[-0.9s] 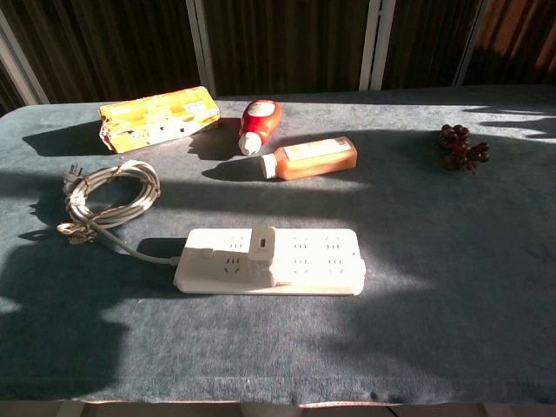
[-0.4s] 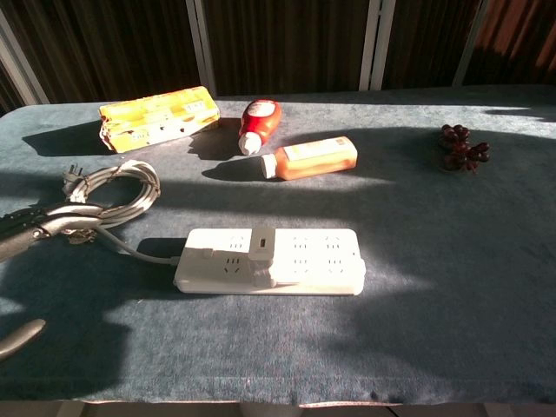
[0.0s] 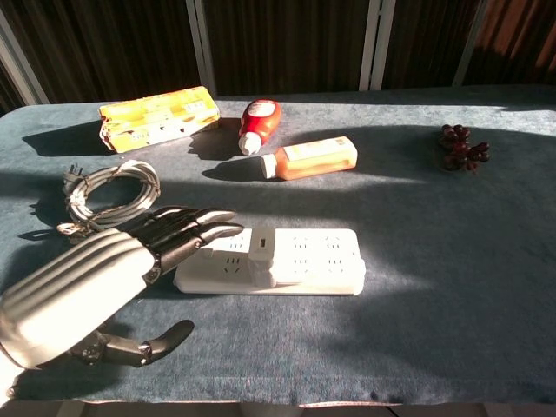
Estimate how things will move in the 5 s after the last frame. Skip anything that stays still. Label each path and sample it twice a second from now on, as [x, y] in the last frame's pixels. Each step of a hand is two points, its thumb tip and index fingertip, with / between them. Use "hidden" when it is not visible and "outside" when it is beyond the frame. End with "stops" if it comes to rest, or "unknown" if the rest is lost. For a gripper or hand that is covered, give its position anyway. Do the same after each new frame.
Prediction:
white power strip: [270, 262] [270, 262] [270, 262] [271, 262] [273, 265] [279, 272] [282, 274] [285, 278] stops
white USB charger: [262, 256] [262, 256] [262, 256] [263, 257] [265, 260] [270, 265] [275, 268] [281, 268] [282, 257] [217, 204] [108, 207]
left robot hand: [190, 324]/[242, 228] [263, 308]/[308, 225] [287, 300]/[329, 224] [281, 292]/[316, 222] [285, 290]/[316, 236] [290, 295]/[321, 248] [294, 295]/[325, 248] [298, 296]/[330, 245] [300, 284]/[331, 234] [236, 230]/[266, 179] [128, 228]/[153, 176]
right robot hand: outside outside outside outside outside [531, 274]/[471, 192] [404, 307]/[341, 256] [379, 323]/[314, 274] [378, 328]/[315, 282] [407, 291]/[345, 222] [507, 235]/[438, 147]

